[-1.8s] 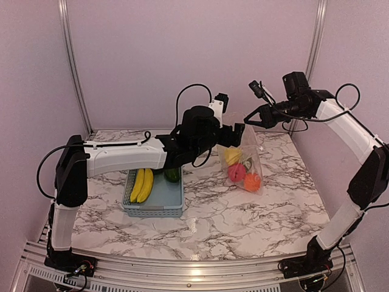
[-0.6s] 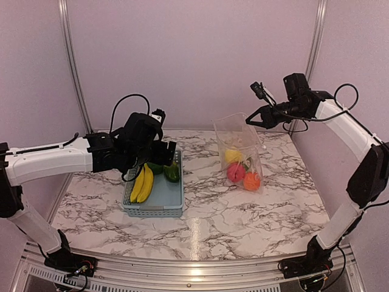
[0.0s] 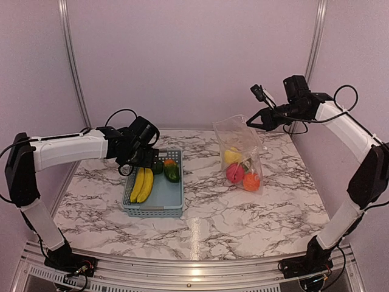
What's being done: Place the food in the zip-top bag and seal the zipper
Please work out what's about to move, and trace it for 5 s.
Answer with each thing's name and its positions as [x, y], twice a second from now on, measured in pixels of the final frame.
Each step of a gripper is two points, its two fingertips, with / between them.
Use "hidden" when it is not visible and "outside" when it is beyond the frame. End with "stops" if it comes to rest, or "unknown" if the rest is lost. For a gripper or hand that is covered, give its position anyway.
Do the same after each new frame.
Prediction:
yellow banana bunch: [142, 184] [142, 184] [142, 184] [142, 185] [141, 179] [159, 151] [196, 126] [224, 115] [230, 134] [230, 160] [232, 164]
yellow lemon: [233, 156] [233, 157] [233, 157] [232, 157] [232, 158] [233, 157] [233, 157] [226, 161] [224, 162] stops
red apple: [235, 173] [236, 173] [236, 173] [235, 174] [235, 174] [236, 174] [237, 174] [230, 178] [228, 180] stops
robot's left gripper: [133, 158]/[154, 160] [137, 162]/[155, 163] [137, 170]/[155, 172] [138, 178]/[156, 180] [139, 174]/[155, 175] [156, 136]/[173, 137] [198, 103]/[216, 107] [225, 88]/[243, 95] [234, 106]/[253, 113] [229, 106]/[255, 115] [202, 94]/[227, 92]

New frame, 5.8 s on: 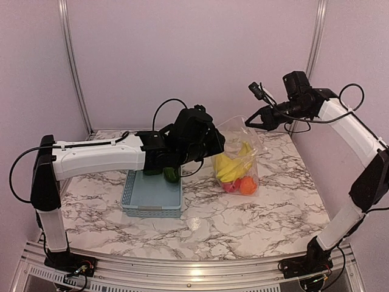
clear zip-top bag: [236, 156] [246, 151] [257, 144] [261, 142] [251, 144] [247, 149] [247, 150] [248, 143] [250, 137] [245, 148] [243, 150]
yellow banana bunch: [235, 165] [246, 158] [258, 150] [263, 148] [257, 157] [251, 161] [250, 162] [252, 156] [252, 148] [243, 155] [236, 159]
green and orange mango: [171, 171] [171, 171] [171, 171] [171, 171] [171, 171] [171, 171] [171, 171] [170, 162] [172, 143] [194, 135] [226, 138]
yellow lemon: [222, 162] [232, 161] [243, 158] [248, 158] [243, 156] [238, 159] [237, 159] [237, 154] [237, 147] [234, 150] [233, 151]
red apple: [230, 183] hidden hidden [260, 165] [254, 169] [249, 173] [248, 173] [248, 168] [249, 159] [248, 161] [247, 163]
orange fruit: [247, 186] [257, 174] [268, 160] [273, 156] [270, 167] [265, 171] [265, 172] [264, 169] [263, 161] [261, 159] [259, 161]
robot's left gripper: [216, 143]/[224, 140] [220, 141]/[223, 140] [203, 141]/[224, 136] [156, 146]/[176, 141] [163, 171]/[179, 166] [164, 176]/[178, 171] [164, 177]/[176, 172] [164, 173]/[175, 168] [161, 148]/[173, 143] [188, 136]/[199, 132] [222, 154]/[232, 151]
robot's right gripper: [246, 124]/[246, 124] [250, 140]/[253, 138] [268, 117]/[268, 117] [269, 115]/[269, 115] [262, 119]/[263, 118] [258, 125]/[258, 125] [257, 126]/[258, 126] [257, 126]/[257, 126] [267, 100]/[268, 100] [244, 133]/[244, 133] [242, 132]/[242, 132]

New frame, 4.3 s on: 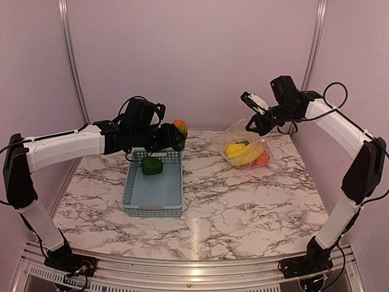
clear zip-top bag: [246, 147] [243, 150] [242, 152] [239, 155] [237, 156] [236, 155] [234, 155] [235, 155] [234, 152] [240, 141] [244, 142]
yellow banana bunch: [246, 153] [237, 158] [234, 162] [232, 165] [235, 166] [235, 167] [235, 167] [235, 167] [233, 166] [239, 156] [245, 156]
green and orange mango: [178, 135] [225, 135] [228, 145] [228, 145] [229, 144] [231, 149] [232, 151] [232, 151] [229, 149] [239, 146] [246, 144]
yellow lemon: [235, 150] [233, 151] hidden [223, 157] [223, 159] [222, 160] [221, 159] [221, 159] [221, 158] [227, 152] [234, 150]
red apple: [249, 161] [248, 162] [246, 166] [242, 172] [240, 175] [239, 176] [239, 176] [239, 176] [228, 175] [234, 168] [241, 166]
orange fruit: [261, 159] [260, 159] [257, 164] [254, 172] [253, 177] [252, 179] [252, 179] [252, 179] [244, 180] [251, 173] [257, 170]
leafy green and white vegetable: [243, 145] [242, 147] [241, 149] hidden hidden hidden hidden hidden [245, 158] [251, 152] [254, 149]
robot's left gripper: [173, 142]/[184, 138] [217, 141]/[227, 139] [225, 160]/[235, 156] [219, 151]/[228, 142] [227, 154]/[235, 145] [221, 152]/[237, 136] [198, 128]/[214, 119] [205, 152]/[211, 150] [212, 137]/[212, 137] [191, 139]/[207, 134] [145, 155]/[165, 150]
robot's right gripper: [247, 128]/[247, 128] [243, 133]/[243, 133] [241, 133]/[242, 133] [240, 138]/[240, 138] [238, 136]/[238, 136] [238, 135]/[238, 135] [238, 134]/[238, 134] [239, 134]/[239, 134] [242, 132]/[242, 132] [255, 111]/[255, 111] [254, 120]/[254, 120]

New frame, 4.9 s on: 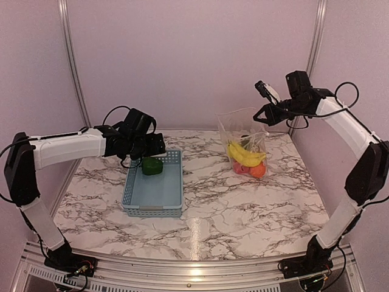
clear zip-top bag: [244, 142] [244, 144] [243, 144] [243, 144] [243, 144] [243, 144] [243, 144] [243, 145] [243, 146] [242, 148] [242, 150]
yellow banana bunch: [245, 156] [246, 157] [245, 157] [245, 158] [245, 158] [245, 158] [245, 158] [244, 158] [242, 158] [240, 161] [239, 163]
green bell pepper: [153, 166] [153, 166] [152, 166] [151, 167] [152, 167] [153, 167] [154, 167] hidden [224, 121] [237, 128] [236, 134]
yellow lemon: [234, 150] [235, 151] [234, 151] [234, 151] [234, 151] [234, 151] [234, 151] [233, 151] [231, 151] [229, 153] [228, 155]
red apple: [241, 166] [241, 167] [241, 167] [241, 167] [241, 167] [241, 167] [241, 167] [241, 167] [240, 168] [238, 171] [236, 174]
orange fruit: [257, 170] [258, 170] [257, 171] [257, 171] [257, 171] [257, 171] [257, 171] [257, 171] [256, 171] [253, 175] [252, 179]
robot's left gripper: [146, 151]/[165, 146] [146, 161]/[168, 159] [143, 160]/[165, 161] [141, 160]/[163, 161] [143, 161]/[165, 163] [143, 166]/[164, 168] [143, 161]/[163, 163] [170, 127]/[193, 128] [216, 118]/[237, 120] [232, 125]/[252, 128] [226, 132]/[249, 135]
robot's right gripper: [254, 118]/[254, 118] [255, 121]/[255, 121] [254, 122]/[254, 122] [253, 123]/[253, 123] [253, 123]/[253, 123] [253, 123]/[253, 123] [253, 123]/[253, 123] [252, 123]/[252, 123] [247, 126]/[247, 126] [248, 125]/[249, 125] [250, 123]/[250, 123]

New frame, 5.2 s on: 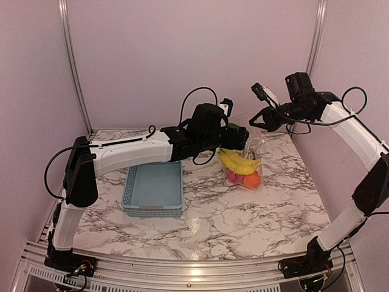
clear zip-top bag: [241, 150] [241, 150] [241, 151] [241, 155] [239, 160] [238, 160] [236, 166] [236, 169] [235, 164] [236, 162] [242, 159]
yellow banana bunch: [239, 164] [239, 164] [239, 166] [238, 170] [236, 173] [235, 175] [234, 180] [234, 182] [238, 179] [239, 176] [247, 175]
green bell pepper: [235, 135] [239, 141] [245, 151] [243, 153] [243, 159] [242, 159] [242, 166] [242, 168] [242, 163] [242, 160] [248, 159]
yellow lemon: [227, 156] [228, 156] [228, 157] hidden hidden hidden [212, 174] [212, 175] [213, 176] [216, 178] [229, 186]
red apple: [235, 175] [236, 175] [237, 176] [237, 179] [232, 182] [231, 184] [222, 191] [220, 192] [226, 191] [231, 190] [248, 191]
orange fruit: [252, 179] [253, 179] [253, 180] [252, 181] [249, 184] [249, 187] [238, 203] [236, 205] [243, 199] [249, 194] [266, 187]
leafy green and white vegetable: [250, 156] [250, 156] hidden hidden hidden hidden [212, 186] [211, 189] [213, 190] [217, 191] [233, 197]
robot's left gripper: [224, 132]/[248, 135] [221, 120]/[245, 124] [227, 123]/[244, 137] [231, 140]/[240, 157] [230, 154]/[233, 160] [232, 155]/[232, 155] [236, 147]/[236, 147] [237, 146]/[237, 146] [237, 145]/[237, 145] [237, 145]/[237, 145] [223, 128]/[238, 142]
robot's right gripper: [250, 123]/[250, 123] [250, 123]/[250, 123] [250, 123]/[250, 123] [244, 131]/[244, 131] [244, 133]/[244, 133] [247, 126]/[248, 124] [270, 137]/[270, 127] [264, 156]/[264, 145] [259, 144]/[260, 141] [260, 137]/[260, 137] [265, 128]/[265, 128]

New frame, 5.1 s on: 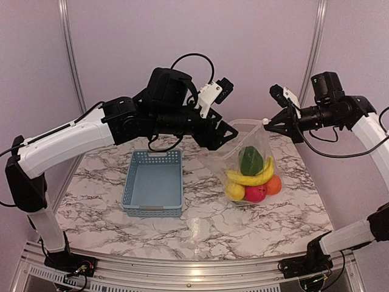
clear zip-top bag: [243, 161] [240, 168] [237, 175] [236, 175] [236, 176] [238, 176] [244, 172] [250, 168] [256, 166] stops
yellow banana bunch: [251, 176] [247, 182] [244, 187] [244, 188] [245, 188] [247, 187] [252, 182] [257, 177] [262, 174] stops
green bell pepper: [250, 161] [246, 167] [242, 172] [242, 173] [243, 173] [244, 172] [252, 168] [259, 164] [264, 161] stops
yellow lemon: [235, 190] [231, 198] [228, 205] [228, 206] [229, 206] [231, 206] [237, 201] [242, 196] [246, 190] stops
red apple: [255, 192] [251, 199] [247, 204] [248, 204] [248, 204] [250, 203] [254, 199] [259, 194] [262, 191] stops
orange fruit: [272, 185] [267, 190] [263, 195] [263, 195] [263, 195] [263, 193] [267, 189] [270, 186] [272, 184] stops
leafy green and white vegetable: [241, 200] [235, 208] [231, 214] [231, 215] [231, 215] [232, 214] [235, 210] [238, 205] [242, 202] stops
robot's left gripper: [221, 120]/[238, 135] [247, 112]/[260, 125] [256, 123]/[263, 132] [256, 128]/[261, 135] [259, 130]/[262, 134] [261, 132]/[262, 134] [257, 132]/[257, 133] [246, 139]/[247, 140] [234, 149]/[235, 150] [224, 150]/[225, 151] [218, 150]/[219, 151]
robot's right gripper: [265, 128]/[265, 127] [261, 136]/[261, 136] [263, 137]/[263, 137] [263, 138]/[263, 138] [263, 138]/[263, 138] [263, 138]/[263, 138] [267, 132]/[267, 132] [280, 127]/[280, 127] [286, 126]/[286, 126] stops

